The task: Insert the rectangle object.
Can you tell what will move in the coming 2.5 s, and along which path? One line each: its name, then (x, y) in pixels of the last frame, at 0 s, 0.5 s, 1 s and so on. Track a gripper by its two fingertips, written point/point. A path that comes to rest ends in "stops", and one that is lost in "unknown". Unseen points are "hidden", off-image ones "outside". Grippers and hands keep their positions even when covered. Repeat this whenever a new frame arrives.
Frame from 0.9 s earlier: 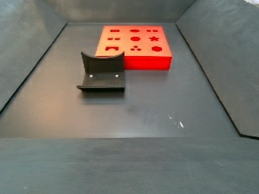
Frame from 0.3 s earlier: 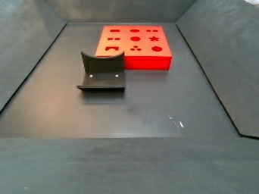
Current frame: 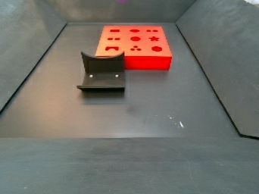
purple rectangular peg: (122, 0) (118, 7) (112, 14) (114, 19) (115, 24) (116, 28)
robot gripper: outside outside (105, 7)/(118, 7) (107, 13)/(119, 13) (109, 19)/(120, 19) (110, 24)/(121, 24)

